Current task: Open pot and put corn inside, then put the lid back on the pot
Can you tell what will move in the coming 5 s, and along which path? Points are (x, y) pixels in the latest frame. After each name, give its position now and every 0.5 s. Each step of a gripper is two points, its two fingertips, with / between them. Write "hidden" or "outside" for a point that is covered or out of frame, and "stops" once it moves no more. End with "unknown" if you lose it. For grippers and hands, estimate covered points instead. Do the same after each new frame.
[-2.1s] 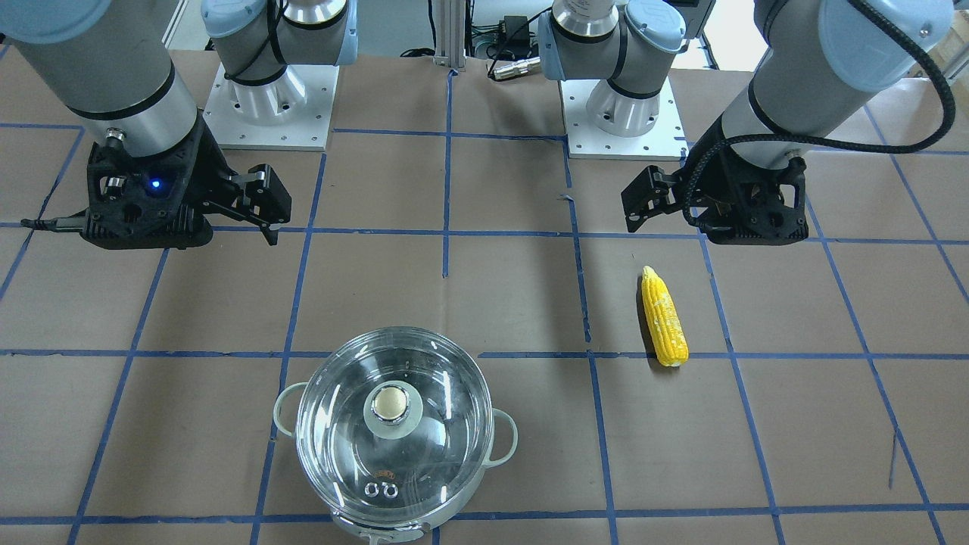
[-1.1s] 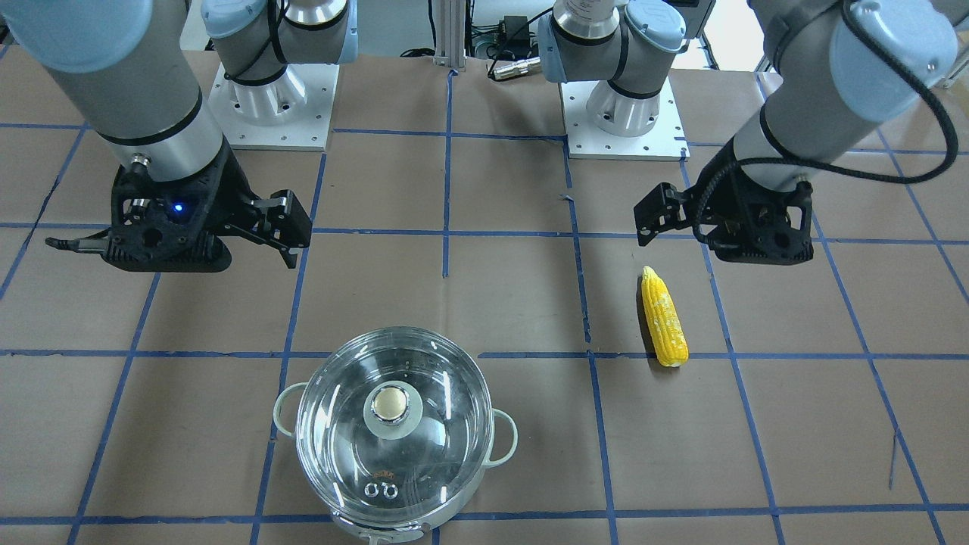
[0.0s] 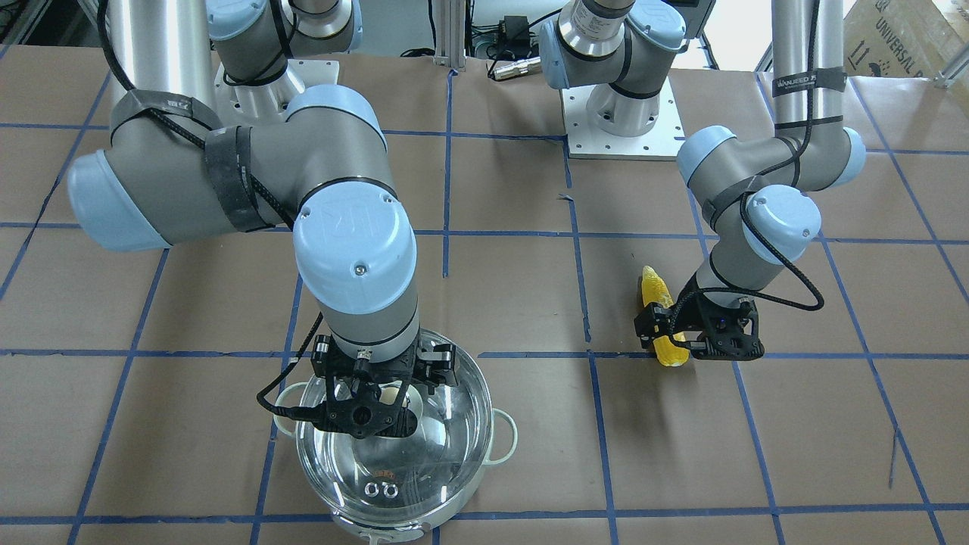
glass pot lid: (394, 424) (394, 424) (371, 427) (345, 430) (320, 434) (273, 437) (220, 439) (167, 442) (164, 441) (164, 439) (176, 431)
yellow corn cob: (663, 316) (663, 316) (670, 311) (679, 305) (687, 298) (634, 313) (562, 335) (491, 357) (454, 393) (419, 430) (418, 432)
robot's left gripper: (697, 345)/(645, 344) (693, 337)/(642, 337) (690, 333)/(641, 334) (682, 340)/(661, 341) (695, 327)/(676, 328) (701, 298)/(685, 299) (629, 311)/(612, 312) (502, 384)/(487, 386) (453, 417)/(436, 420) (434, 419)/(417, 421) (442, 409)/(383, 421)
robot's right gripper: (428, 385)/(356, 379) (425, 399)/(357, 393) (419, 410)/(361, 404) (409, 411)/(371, 407) (367, 413)/(323, 411) (221, 434)/(174, 435) (170, 436)/(124, 438) stops

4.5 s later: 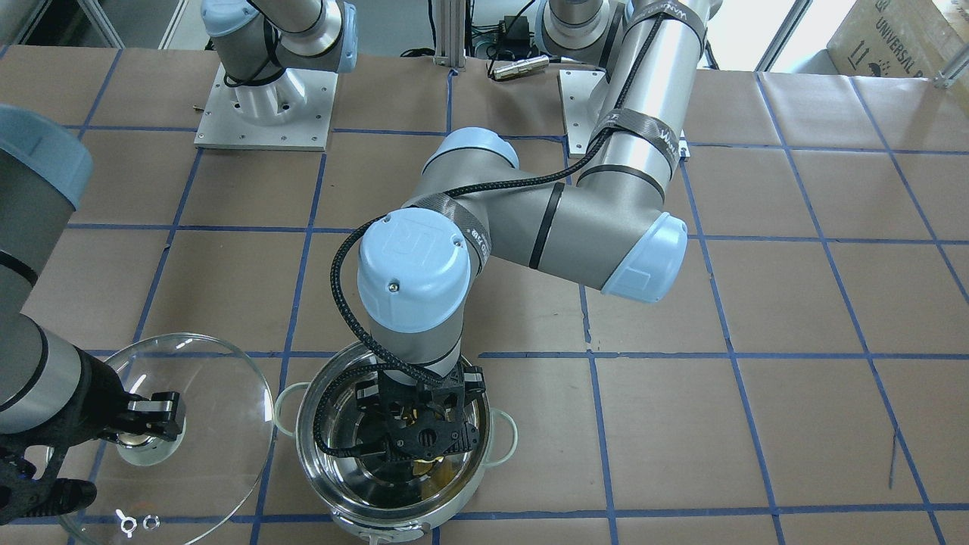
glass pot lid: (164, 439) (177, 431) (190, 422) (203, 414) (260, 415) (322, 417) (380, 419) (386, 419) stops
robot's left gripper: (434, 418)/(417, 421) (442, 408)/(381, 421) (461, 408)/(392, 406) (562, 374)/(489, 364) (631, 294)/(560, 286) (657, 255)/(587, 247) (664, 247)/(595, 239) stops
robot's right gripper: (173, 432)/(127, 434) (173, 430)/(127, 432) (173, 428)/(126, 430) (208, 403)/(162, 403) (318, 383)/(275, 384) (381, 396)/(341, 396) (395, 402)/(356, 400) (406, 400)/(367, 399) stops

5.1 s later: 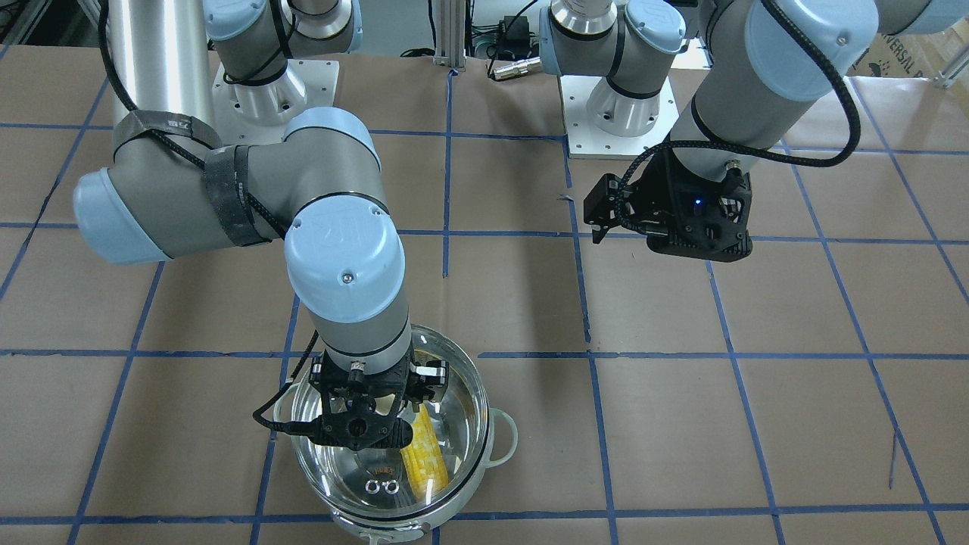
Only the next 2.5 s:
robot's right gripper: (411, 403)/(367, 402) (407, 413)/(344, 410) (353, 431)/(287, 426) (299, 346)/(214, 346) (267, 260)/(181, 261) (272, 235)/(191, 237)

